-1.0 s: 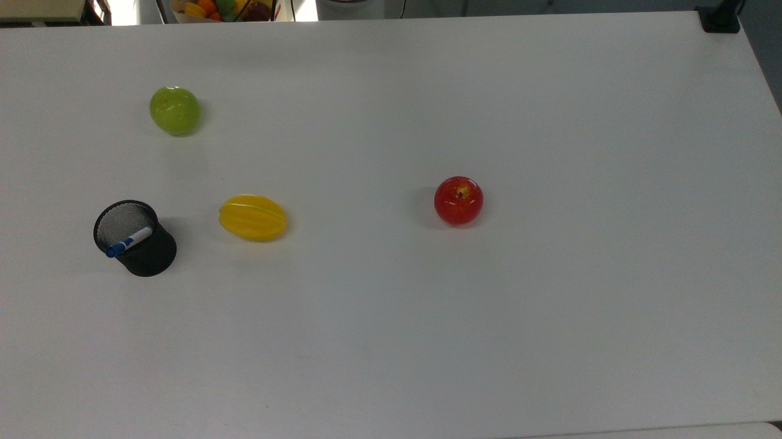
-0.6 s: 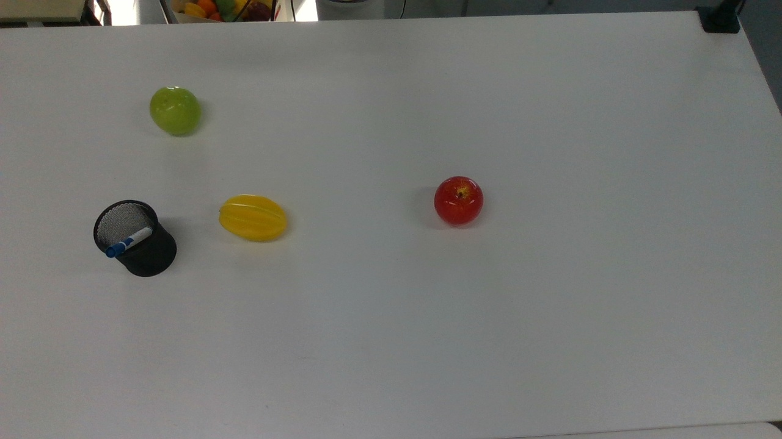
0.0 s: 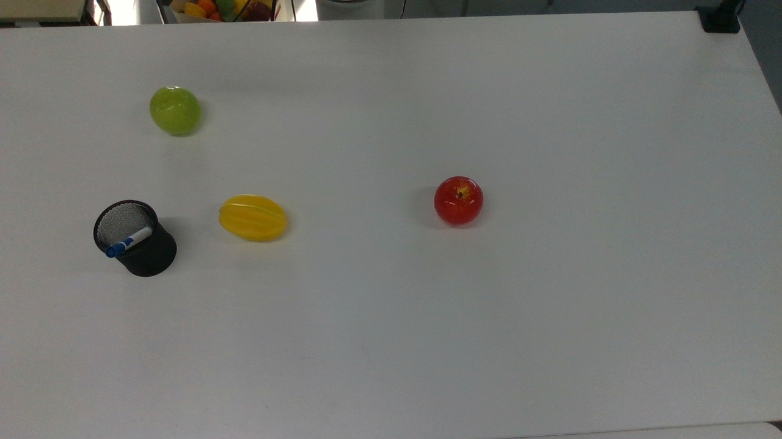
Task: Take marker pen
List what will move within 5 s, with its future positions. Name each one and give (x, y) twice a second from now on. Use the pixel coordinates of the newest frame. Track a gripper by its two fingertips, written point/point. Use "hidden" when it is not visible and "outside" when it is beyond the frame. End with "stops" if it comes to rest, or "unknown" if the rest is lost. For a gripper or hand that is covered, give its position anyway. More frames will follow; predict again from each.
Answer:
blue and white marker pen: (132, 240) (132, 240) (132, 240) (132, 240) (132, 240) (132, 240) (132, 240) (133, 241) (136, 241) (119, 237) (77, 213)
gripper: outside/(166, 4) (61, 63)/(122, 74) (54, 130)/(107, 144) (63, 176)/(111, 191) (46, 199)/(95, 217) (72, 232)/(126, 251) (89, 246)/(133, 261) (104, 256)/(130, 264) (111, 259)/(121, 263) (98, 257)/(109, 260) (27, 222)/(38, 227)

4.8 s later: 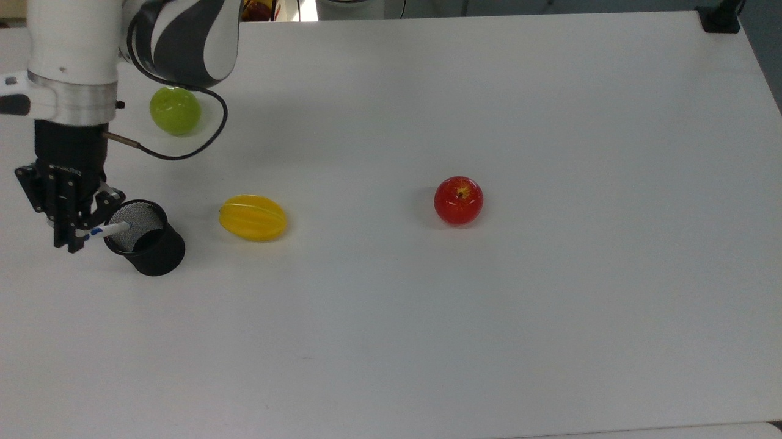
blue and white marker pen: (96, 233) (59, 187) (111, 136) (168, 108) (213, 89) (261, 85) (312, 99) hidden hidden (339, 138) (341, 139)
gripper: (65, 246)/(76, 250) (1, 191)/(12, 196) (55, 145)/(64, 148) (127, 130)/(136, 132) (186, 119)/(195, 120) (242, 124)/(252, 125) (313, 143)/(323, 143) (326, 148)/(336, 148) (327, 161)/(337, 162) (321, 170)/(343, 173) (312, 169)/(345, 173)

